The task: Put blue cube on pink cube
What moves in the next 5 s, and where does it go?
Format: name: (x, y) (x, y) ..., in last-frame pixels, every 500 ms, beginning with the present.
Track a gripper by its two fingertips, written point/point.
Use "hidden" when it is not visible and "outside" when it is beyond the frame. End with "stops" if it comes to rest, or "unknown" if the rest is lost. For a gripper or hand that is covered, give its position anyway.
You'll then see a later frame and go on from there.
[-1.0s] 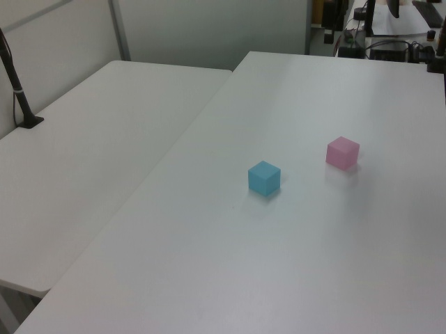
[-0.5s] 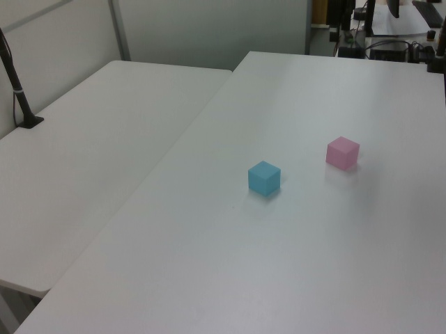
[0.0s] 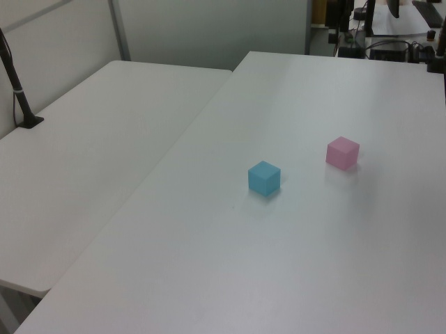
blue cube: (264, 178) (264, 178) (264, 178) (264, 178) (264, 178) (264, 178) (264, 178) (263, 179) (263, 163) (277, 106) (312, 88)
gripper: (343, 34)/(333, 45) (333, 52)/(320, 65) (306, 73)/(286, 87) (285, 115)/(264, 130) (280, 139)/(257, 153) (277, 157)/(255, 172) (278, 169)/(257, 185) (270, 178)/(256, 188) (269, 161)/(255, 171) (282, 103)/(268, 113) (316, 89)/(303, 99)

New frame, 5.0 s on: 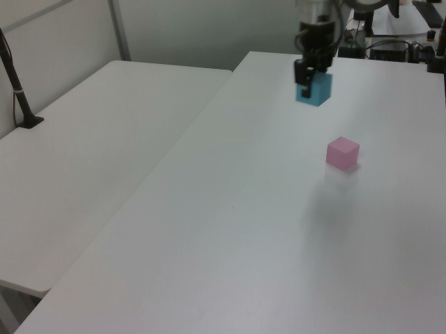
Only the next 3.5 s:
blue cube: (314, 88) (359, 77) (364, 89) (357, 119) (349, 132) (345, 134) stops
gripper: (318, 89)/(305, 98) (366, 76)/(354, 85) (369, 89)/(356, 97) (362, 120)/(350, 128) (354, 132)/(341, 140) (350, 132)/(336, 139) (353, 130)/(333, 141) (357, 96)/(336, 108)

